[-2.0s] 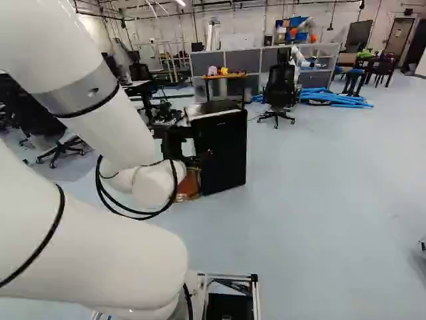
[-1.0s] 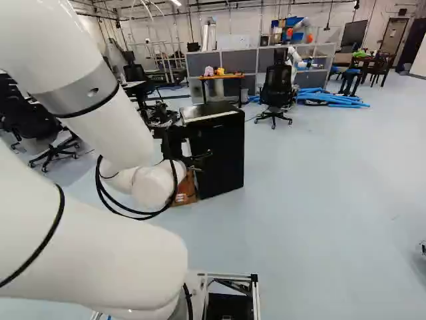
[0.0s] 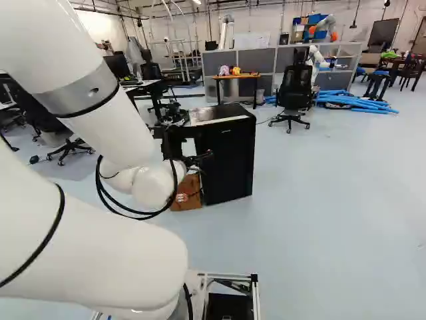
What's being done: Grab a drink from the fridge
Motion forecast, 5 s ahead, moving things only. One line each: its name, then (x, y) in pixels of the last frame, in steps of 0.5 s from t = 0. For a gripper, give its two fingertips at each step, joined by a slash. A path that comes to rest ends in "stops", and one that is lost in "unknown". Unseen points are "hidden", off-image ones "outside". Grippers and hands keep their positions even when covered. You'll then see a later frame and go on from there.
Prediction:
black mini fridge door: (227, 162) (225, 164) (226, 166) (229, 169) (232, 173) (235, 177) (235, 179) stops

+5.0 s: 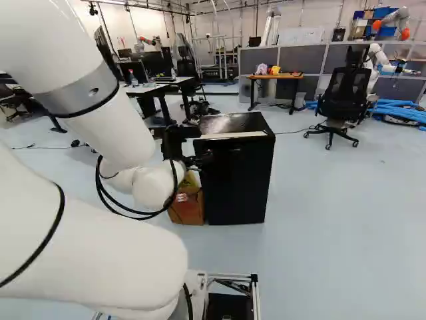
black gripper with orange fingertips: (178, 145)/(211, 152) (178, 145)/(211, 152) (178, 143)/(211, 151) (178, 142)/(210, 150) (179, 140)/(210, 148) (177, 139)/(208, 146) (178, 140)/(207, 147) (180, 142)/(207, 149) (182, 144)/(206, 151) (185, 146)/(208, 152) (188, 147)/(210, 154)

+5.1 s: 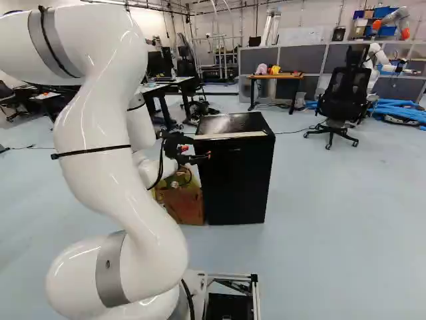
black gripper with orange fingertips: (188, 147)/(210, 154) (190, 149)/(212, 155) (188, 149)/(210, 154) (186, 147)/(209, 153) (188, 144)/(210, 150) (192, 141)/(211, 149) (194, 141)/(212, 149) (194, 140)/(213, 150) (194, 142)/(213, 151) stops

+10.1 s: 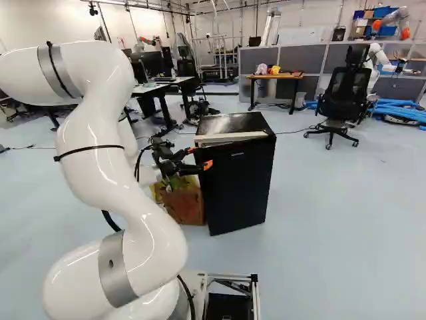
black mini fridge door: (236, 185) (237, 187) (238, 189) (239, 192) (241, 194) (243, 197) (247, 200) (251, 202) (255, 203) (260, 205) (265, 206)
black gripper with orange fingertips: (197, 149)/(212, 163) (198, 153)/(214, 167) (202, 157)/(216, 173) (206, 161)/(218, 179) (212, 164)/(222, 185) (221, 167)/(227, 190) (231, 170)/(231, 196) (240, 174)/(235, 201) (249, 178)/(239, 206) (257, 179)/(244, 208) (265, 175)/(251, 204)

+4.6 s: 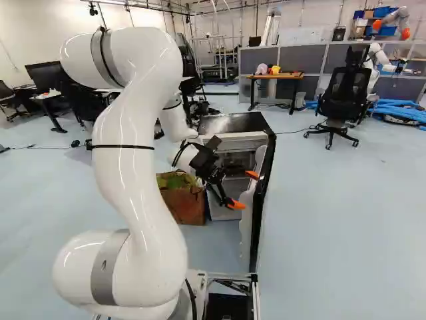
black mini fridge door: (261, 205) (266, 207) (272, 208) (278, 209) (285, 209) (292, 208) stops
black gripper with orange fingertips: (259, 179)/(246, 207) (267, 175)/(252, 203) (275, 173)/(258, 200) (282, 173)/(262, 198) (289, 172)/(268, 196) (295, 170)/(273, 194) (295, 172)/(275, 197) (290, 167)/(279, 195) (277, 164)/(278, 190) (264, 162)/(274, 186) (251, 162)/(267, 182)

